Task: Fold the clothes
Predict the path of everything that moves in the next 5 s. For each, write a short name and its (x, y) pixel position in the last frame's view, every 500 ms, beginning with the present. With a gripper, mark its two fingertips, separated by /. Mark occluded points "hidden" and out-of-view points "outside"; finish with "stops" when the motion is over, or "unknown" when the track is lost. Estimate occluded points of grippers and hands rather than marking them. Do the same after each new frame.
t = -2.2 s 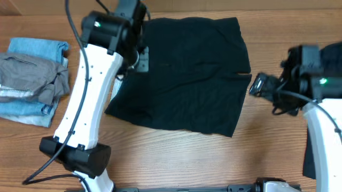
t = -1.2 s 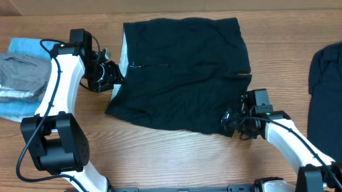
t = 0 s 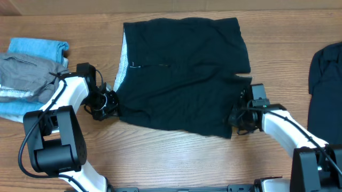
black shorts: (183, 76) (183, 77) (183, 90) (179, 94) (177, 82) (176, 73) stops
robot's left gripper: (121, 115)/(121, 115) (119, 113)/(119, 113) (125, 127)/(125, 127) (121, 119)/(121, 119) (118, 91)/(118, 91) (112, 64)/(112, 64) (103, 63)/(118, 57) (133, 79)/(133, 79) (132, 76)/(132, 76) (131, 72)/(131, 72) (139, 63)/(139, 63)
robot's right gripper: (231, 122)/(231, 122) (238, 121)/(238, 121) (245, 129)/(245, 129) (243, 124)/(244, 124) (242, 87)/(242, 87) (236, 65)/(236, 65) (212, 47)/(233, 54) (221, 62)/(230, 63) (214, 57)/(214, 57) (210, 36)/(229, 37) (195, 56)/(195, 56)

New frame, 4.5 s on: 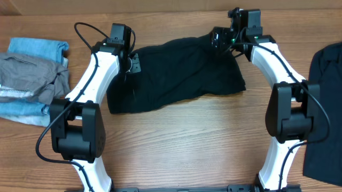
robot's left gripper: (131, 72)/(131, 72) (139, 63)/(139, 63) (134, 74)/(134, 74) (130, 54)/(130, 54) (143, 75)/(143, 75) (136, 74)/(136, 74) (134, 52)/(134, 52) (147, 63)/(147, 63) (128, 45)/(133, 45) (121, 62)/(145, 59) (122, 65)/(144, 63)
robot's right gripper: (210, 36)/(229, 37) (195, 56)/(195, 56) (201, 47)/(201, 47) (219, 48)/(219, 48) (209, 77)/(209, 77) (235, 77)/(235, 77) (217, 57)/(217, 57) (199, 50)/(199, 50) (226, 43)/(229, 42) (232, 77)/(247, 83) (233, 80)/(233, 80)

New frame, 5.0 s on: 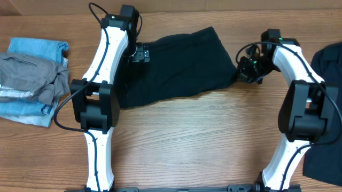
black shorts: (173, 68) (173, 67) (173, 67) (184, 73) (184, 74) (174, 77) (167, 84) (165, 86) (168, 87) (177, 84) (186, 81)
robot's left gripper: (122, 65)/(144, 63) (130, 65)/(152, 64) (130, 65)/(152, 64) (135, 68)/(155, 66) (143, 76)/(147, 75) (137, 62)/(149, 60) (124, 61)/(135, 57) (124, 61)/(135, 57) (165, 66)/(165, 66) (184, 68)/(184, 68) (196, 75)/(196, 75)
robot's right gripper: (233, 80)/(233, 80) (234, 66)/(241, 69) (234, 75)/(234, 75) (254, 89)/(254, 89) (253, 74)/(253, 74) (225, 80)/(225, 80) (195, 101)/(195, 101) (186, 113)/(186, 113) (210, 95)/(210, 95) (256, 80)/(256, 80) (252, 86)/(252, 86)

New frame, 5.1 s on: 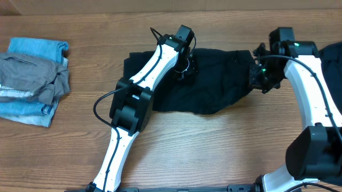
black shorts: (187, 81) (169, 82) (166, 84) (166, 85) (166, 86) (166, 86) (166, 86) (165, 86) (165, 85) (164, 84) (162, 82)
robot's left gripper: (195, 79)/(195, 79) (195, 79)/(195, 79) (184, 62)/(184, 62) (158, 48)/(158, 48) (156, 52)/(160, 52) (182, 61)/(197, 72) (186, 63)/(203, 76) (184, 69)/(196, 80) (171, 53)/(178, 57) (171, 53)/(173, 54) (167, 57)/(169, 58)
robot's right gripper: (248, 86)/(248, 86) (212, 89)/(212, 89) (182, 108)/(183, 108) (173, 113)/(173, 113) (184, 77)/(204, 71) (246, 61)/(273, 68) (250, 60)/(276, 68) (250, 59)/(276, 67) (250, 59)/(276, 67) (199, 81)/(199, 81) (188, 102)/(188, 102)

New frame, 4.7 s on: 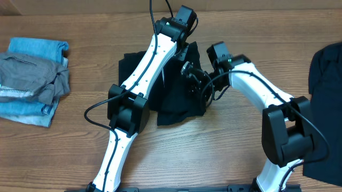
black shorts: (164, 84) (161, 81) (157, 79) (155, 77) (155, 77) (156, 77) (164, 81) (170, 86) stops
robot's left gripper: (169, 53)/(172, 54) (148, 53)/(155, 54) (130, 34)/(146, 36) (166, 43)/(166, 43) (138, 26)/(145, 26) (153, 56)/(158, 56) (151, 49)/(159, 48) (141, 42)/(159, 37) (119, 66)/(138, 56) (113, 72)/(133, 62) (114, 60)/(140, 54)
robot's right gripper: (186, 97)/(186, 97) (188, 102)/(188, 102) (189, 103)/(189, 103) (189, 103)/(189, 103) (189, 100)/(189, 100) (179, 75)/(180, 75) (194, 88)/(194, 88) (201, 100)/(201, 100) (192, 71)/(202, 68) (195, 77)/(195, 77) (194, 77)/(194, 77)

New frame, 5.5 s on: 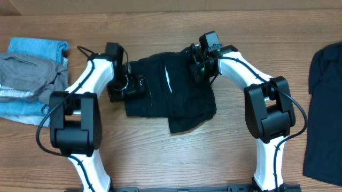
black shorts: (170, 87) (173, 88) (173, 89) (177, 90) (185, 91) (192, 92) (195, 91) (196, 93) stops
robot's left gripper: (125, 101)/(146, 93) (147, 96)/(148, 96) (138, 83)/(139, 82) (177, 84)/(178, 85) (181, 84)/(182, 85) (194, 90)/(195, 91) (196, 90)/(208, 110) (224, 68)/(229, 73) (198, 69)/(198, 69) (219, 74)/(220, 74) (215, 60)/(224, 63)
robot's right gripper: (192, 77)/(194, 77) (192, 78)/(194, 77) (189, 79)/(191, 78) (190, 78)/(190, 78) (196, 71)/(196, 71) (214, 37)/(214, 37) (230, 38)/(236, 38) (252, 40)/(266, 43) (255, 46)/(266, 49) stops

